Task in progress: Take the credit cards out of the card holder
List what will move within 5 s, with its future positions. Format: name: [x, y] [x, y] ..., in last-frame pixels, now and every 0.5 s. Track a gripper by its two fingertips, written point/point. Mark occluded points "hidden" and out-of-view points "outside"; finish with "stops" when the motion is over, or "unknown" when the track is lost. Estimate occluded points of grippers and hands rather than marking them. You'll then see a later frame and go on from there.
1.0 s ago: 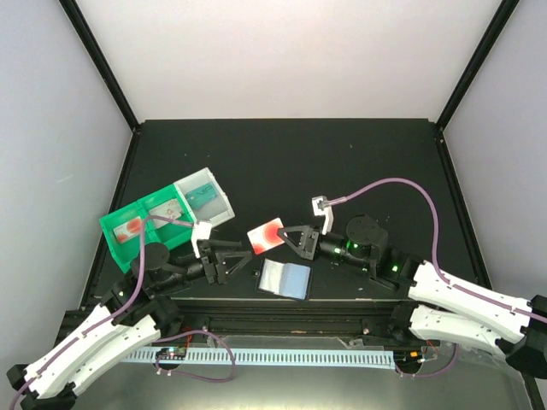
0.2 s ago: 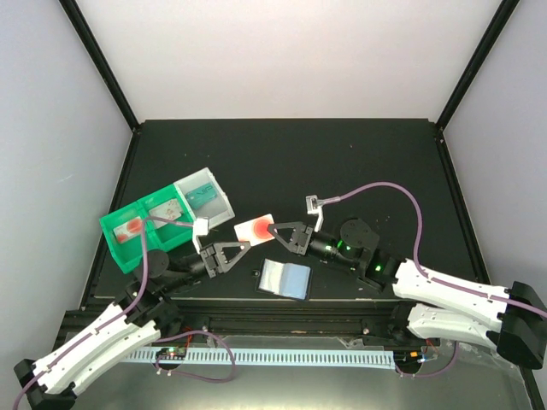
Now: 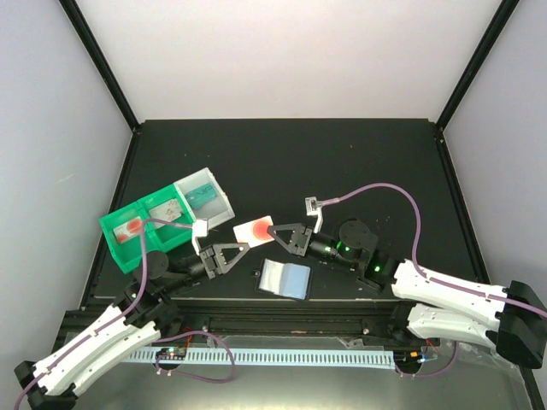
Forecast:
white card with red circles: [254, 232] [243, 229] [227, 217] [201, 210] [164, 211] [136, 214] [132, 221] [130, 227] stops
left gripper: [250, 247]/[247, 244] [239, 244]/[237, 241] [223, 231]/[221, 228] [201, 222]/[198, 218] [167, 218]/[164, 214] [144, 216]/[140, 212] [142, 220]/[138, 216] [140, 222]/[137, 219] [140, 221]/[136, 217] [137, 219]/[134, 215] [134, 216]/[132, 212]
right gripper: [267, 231]/[268, 226] [270, 239]/[272, 234] [284, 247]/[297, 236] [291, 250]/[307, 239] [292, 252]/[309, 242] [290, 251]/[310, 243] [290, 250]/[311, 240] [288, 247]/[310, 238] [285, 242]/[306, 233] [282, 237]/[302, 228] [284, 237]/[306, 227]

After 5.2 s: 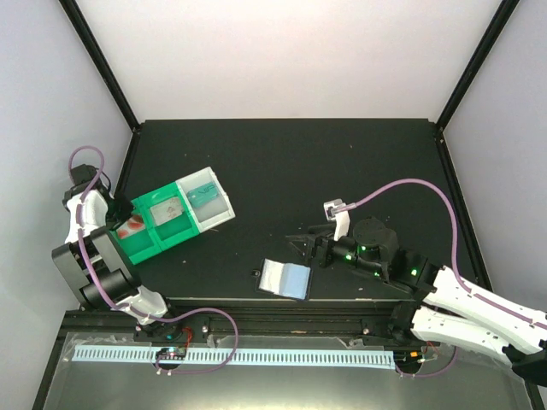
black card holder with clear sleeves: [284, 279] [284, 279] [284, 279] [284, 279] [284, 279] [284, 279] [282, 279] [285, 265] [289, 251] stops
left gripper: [132, 214]/[131, 210] [135, 212]/[129, 205] [140, 206]/[130, 196] [172, 197]/[161, 185] [226, 214]/[218, 204] [250, 259]/[244, 249] [256, 274]/[253, 266] [263, 270]/[261, 263] [265, 260]/[263, 253] [267, 252]/[265, 239] [250, 241]/[251, 230]
right gripper: [285, 237]/[308, 227] [286, 240]/[307, 230] [287, 242]/[308, 232] [293, 250]/[311, 242] [300, 269]/[308, 261] [300, 274]/[307, 267] [297, 275]/[303, 267] [289, 260]/[293, 253] [289, 244]/[293, 238] [300, 240]/[301, 233] [314, 237]/[313, 229]

